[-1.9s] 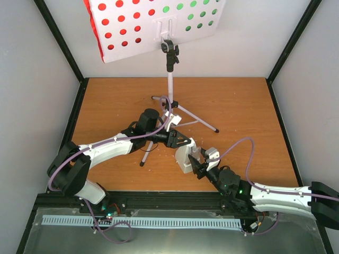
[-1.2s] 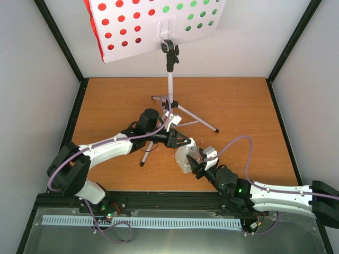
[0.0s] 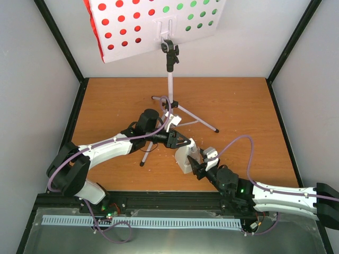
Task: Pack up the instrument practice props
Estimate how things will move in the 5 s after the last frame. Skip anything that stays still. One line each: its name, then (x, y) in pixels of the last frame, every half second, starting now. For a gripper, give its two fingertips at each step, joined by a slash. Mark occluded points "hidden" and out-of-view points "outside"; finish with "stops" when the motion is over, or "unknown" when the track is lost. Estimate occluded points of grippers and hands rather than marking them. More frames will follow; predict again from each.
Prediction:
robot's left gripper: (187, 140)/(190, 143) (187, 141)/(191, 143) (187, 140)/(191, 143) (182, 134)/(190, 139) (187, 134)/(196, 145) (188, 140)/(198, 152) (190, 140)/(196, 148) (182, 136)/(193, 143) (183, 144)/(197, 153) (179, 146)/(193, 156) (177, 158)/(188, 167)
robot's right gripper: (189, 156)/(199, 150) (188, 154)/(198, 148) (186, 152)/(197, 146) (187, 157)/(204, 146) (202, 127)/(222, 122) (213, 127)/(232, 128) (212, 132)/(230, 134) (213, 133)/(231, 135) (210, 138)/(225, 141) (203, 154)/(213, 158) (195, 147)/(204, 150)

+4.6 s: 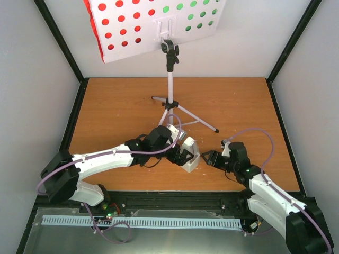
white metronome: (189, 155) (187, 156) (187, 157) (186, 157) (186, 159) (187, 152) (185, 151) (183, 152) (181, 151) (181, 152) (183, 162)
robot's left gripper: (179, 147)/(193, 156) (176, 159)/(187, 169) (172, 139)/(184, 152) (186, 141)/(191, 158) (184, 148)/(188, 161) (183, 140)/(190, 148) (181, 139)/(187, 146) (181, 140)/(186, 148) (181, 139)/(186, 147) (181, 139)/(186, 148) (181, 149)/(184, 160)
robot's right gripper: (202, 155)/(211, 158) (194, 144)/(203, 146) (199, 140)/(214, 140) (198, 147)/(211, 145) (197, 150)/(210, 147) (194, 154)/(204, 149) (185, 161)/(198, 153) (181, 168)/(195, 158) (181, 170)/(192, 162) (185, 169)/(195, 162) (189, 152)/(205, 144)

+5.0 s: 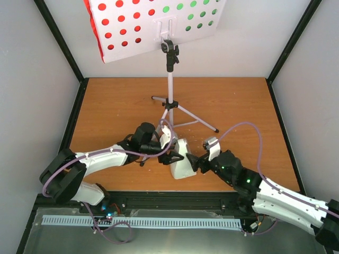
white metronome: (183, 161) (188, 176) stops
white tripod music stand: (165, 62) (165, 62) (165, 62) (165, 62) (165, 62) (165, 62) (151, 63) (140, 64) (148, 64) stops
red music sheet: (122, 28) (122, 28) (122, 28) (122, 28) (122, 27) (121, 27) (108, 30) (99, 33) (116, 36) (120, 37) (120, 37)
green music sheet: (190, 19) (190, 19) (190, 19) (190, 19) (189, 19) (189, 19) (165, 17) (142, 16) (145, 17) stops
robot's left gripper: (180, 148)/(184, 158) (188, 164)/(189, 178) (185, 157)/(189, 178) (155, 123)/(167, 131) (161, 112)/(170, 116) (167, 118)/(169, 119) (156, 116)/(158, 117) (159, 114)/(161, 113) (163, 112)/(175, 108) (131, 109)/(144, 105) (109, 105)/(127, 105)
robot's right gripper: (187, 154)/(203, 145) (197, 146)/(215, 140) (197, 146)/(216, 140) (212, 135)/(232, 138) (211, 141)/(230, 145) (211, 142)/(230, 146) (210, 143)/(229, 146) (204, 142)/(222, 141) (196, 140)/(213, 135) (178, 136)/(193, 128) (161, 123)/(172, 119)

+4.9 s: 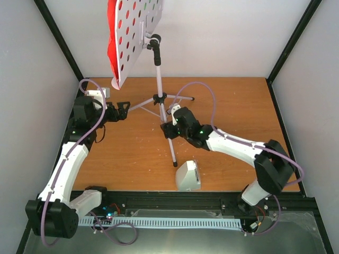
white tripod music stand: (150, 64) (150, 64) (169, 73) (178, 79) (180, 82) (181, 83) (170, 77) (161, 67) (176, 60) (183, 59) (183, 59)
red music sheet: (120, 37) (120, 38) (156, 48) (175, 54) (180, 57) (186, 60) (182, 53) (187, 37) (213, 28) (223, 27) (224, 27)
green music sheet: (145, 17) (145, 17) (156, 24) (161, 28) (162, 31) (162, 32) (137, 34) (124, 32) (145, 30) (156, 31) (156, 31)
robot's left gripper: (111, 104)/(129, 103) (107, 108)/(126, 109) (135, 115)/(148, 120) (158, 120)/(163, 126) (170, 123)/(170, 127) (170, 126)/(170, 128) (159, 126)/(160, 128) (154, 114)/(157, 115) (176, 106)/(179, 105) (177, 107)/(192, 106) (130, 105)/(143, 102)
robot's right gripper: (161, 126)/(174, 120) (163, 118)/(164, 118) (180, 127)/(181, 125) (183, 135)/(184, 134) (184, 136)/(185, 135) (184, 136)/(189, 130) (188, 131)/(200, 119) (193, 125)/(209, 117) (199, 121)/(217, 116) (203, 122)/(221, 120) (205, 113)/(223, 110)

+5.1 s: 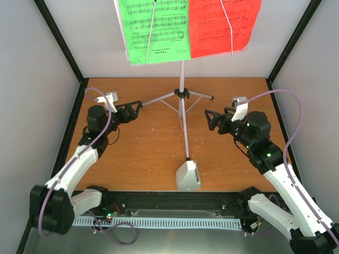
red music sheet: (224, 27) (224, 27) (224, 27) (224, 27) (223, 26) (223, 26) (224, 26) (226, 25) (225, 24) (204, 20) (171, 22)
robot's left gripper: (128, 105)/(141, 102) (112, 77)/(128, 83) (144, 52)/(155, 60) (178, 33)/(189, 41) (184, 33)/(194, 36) (190, 34)/(197, 36) (196, 35)/(200, 36) (198, 35)/(198, 35) (197, 35)/(197, 35) (182, 27)/(182, 27) (147, 22)/(147, 22)
robot's right gripper: (206, 111)/(225, 108) (217, 78)/(240, 77) (217, 43)/(238, 42) (223, 26)/(240, 25) (218, 25)/(231, 21) (218, 25)/(229, 20) (217, 25)/(226, 22) (224, 26)/(224, 26) (224, 26)/(225, 26) (223, 24)/(223, 24) (221, 23)/(221, 23)

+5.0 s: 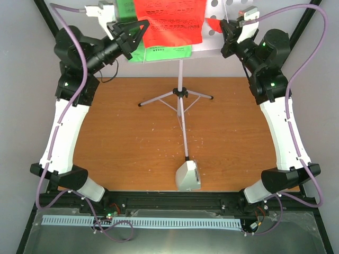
red music sheet: (171, 22) (173, 23) (174, 23) (175, 24) (176, 24) (176, 25) (176, 29) (177, 43) (181, 79) (177, 117) (169, 128)
small red paper scrap: (215, 24) (215, 24) (215, 24) (215, 23) (216, 24) (209, 51) (184, 115) (158, 127) (158, 127) hidden hidden
robot's left gripper: (146, 22)/(146, 22) (149, 24)/(149, 24) (150, 25)/(150, 25) (152, 26)/(152, 26) (152, 26)/(152, 26) (154, 29)/(154, 29) (154, 36)/(154, 36) (155, 63)/(155, 63) (156, 98)/(156, 98) (157, 132)/(157, 132) (150, 139)/(150, 139)
robot's right gripper: (221, 23)/(221, 23) (219, 23)/(221, 23) (219, 23)/(221, 23) (216, 25)/(222, 23) (213, 28)/(224, 23) (212, 33)/(228, 25) (214, 42)/(239, 33) (218, 54)/(243, 45) (221, 70)/(245, 62) (219, 97)/(240, 92) (216, 102)/(237, 98)

